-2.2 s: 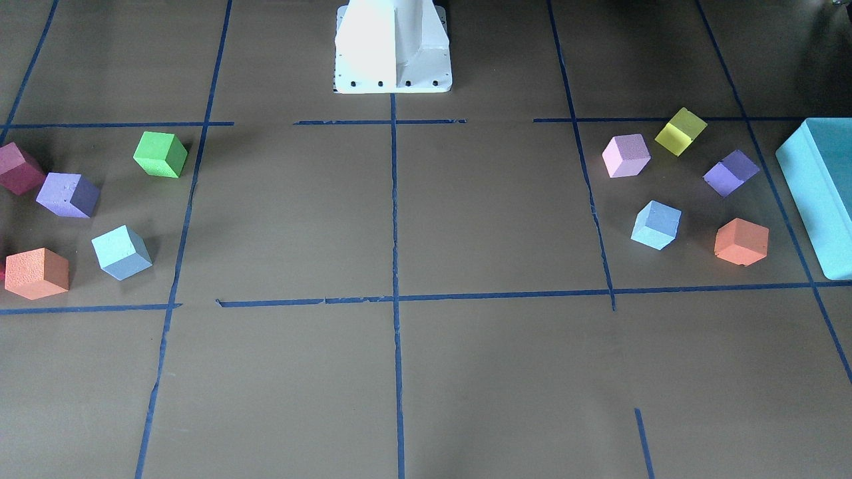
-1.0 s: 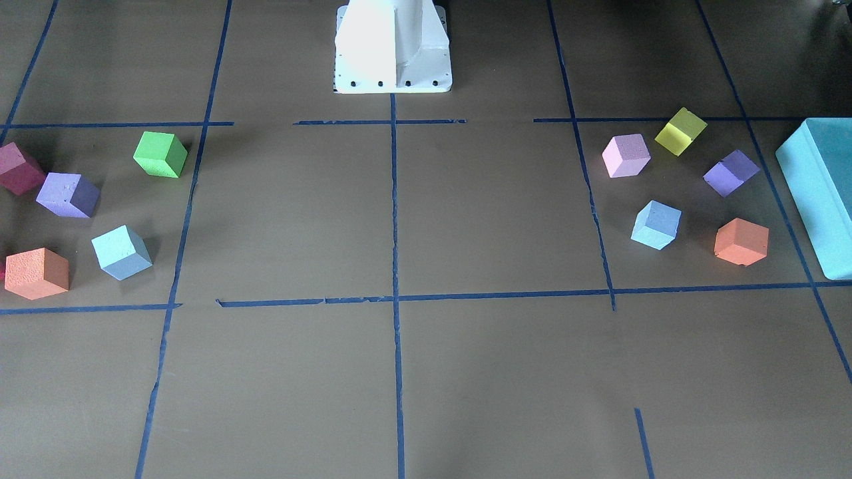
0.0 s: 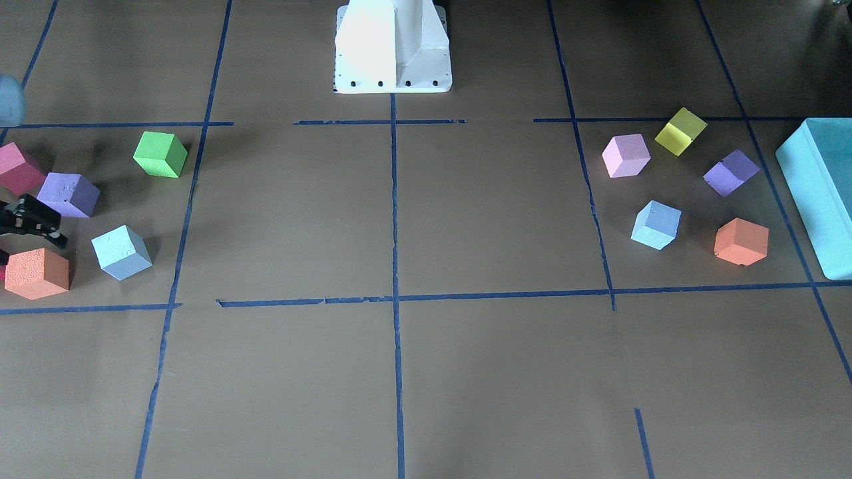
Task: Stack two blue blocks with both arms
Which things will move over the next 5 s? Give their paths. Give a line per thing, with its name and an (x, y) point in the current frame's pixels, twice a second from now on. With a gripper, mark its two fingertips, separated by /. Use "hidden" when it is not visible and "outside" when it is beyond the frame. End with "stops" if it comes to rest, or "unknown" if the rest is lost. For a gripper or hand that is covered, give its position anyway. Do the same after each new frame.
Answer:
light blue block: (121, 253) (121, 253) (121, 253) (166, 242) (225, 229) (284, 216) (329, 211) (368, 210) (390, 207) stops
robot's left gripper: outside outside outside outside outside outside outside outside stops
robot's right gripper: (62, 245)/(9, 260) (131, 236)/(83, 257) (135, 234)/(89, 258) (140, 239)/(97, 262) (162, 243)/(133, 258) (274, 217)/(245, 226) (374, 201)/(347, 201) (402, 209)/(376, 208) (405, 209)/(379, 208) (406, 206)/(379, 206) (416, 197)/(370, 200)

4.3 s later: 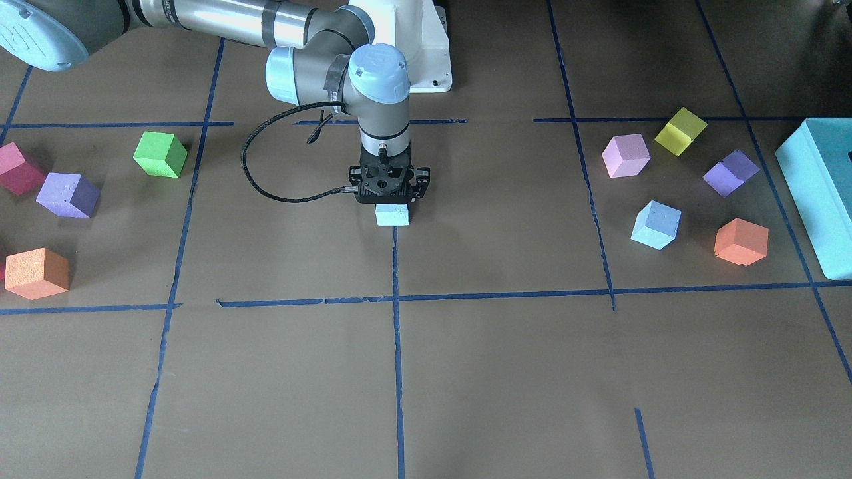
light blue block: (656, 225) (656, 225) (656, 225) (656, 225) (656, 225) (656, 225) (656, 225) (654, 224) (549, 198) (450, 174) (403, 180)
robot's left gripper: outside outside (847, 197)/(799, 179) (743, 223)/(698, 198) (705, 225)/(661, 204) (691, 226)/(647, 209) (683, 234)/(642, 218) (663, 238)/(635, 227) (582, 218)/(554, 213) (450, 170)/(422, 169) (414, 187)/(387, 186)
robot's right gripper: (406, 207)/(380, 206) (412, 202)/(372, 204) (374, 184)/(324, 189) (258, 190)/(205, 196) (228, 194)/(174, 198) (226, 197)/(173, 201) (228, 201)/(176, 204) (229, 205)/(176, 208) (220, 200)/(167, 203) (197, 199)/(146, 202) (178, 196)/(128, 200)

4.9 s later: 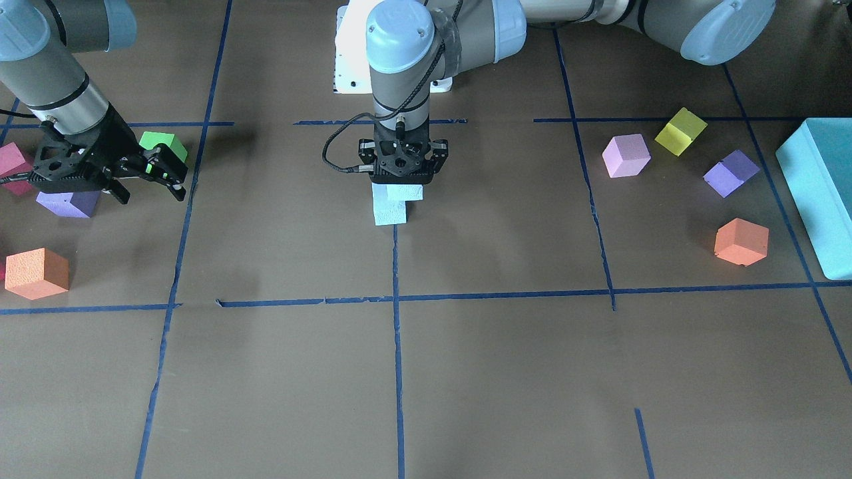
light blue block: (405, 180) (396, 183) (388, 186) stops
robot's left gripper: (418, 183)/(391, 183) (408, 189)/(381, 189) (403, 191)/(376, 191) (399, 195)/(373, 195) (402, 191)/(371, 191) (412, 186)/(364, 185) (488, 159)/(434, 156) (619, 168)/(564, 158) (778, 179)/(719, 166) outside outside
robot's right gripper: (182, 197)/(131, 200) (175, 196)/(125, 200) (175, 197)/(125, 200) (175, 197)/(125, 200) (175, 197)/(125, 200) (176, 197)/(126, 200) (158, 199)/(107, 202) (40, 211)/outside outside outside outside

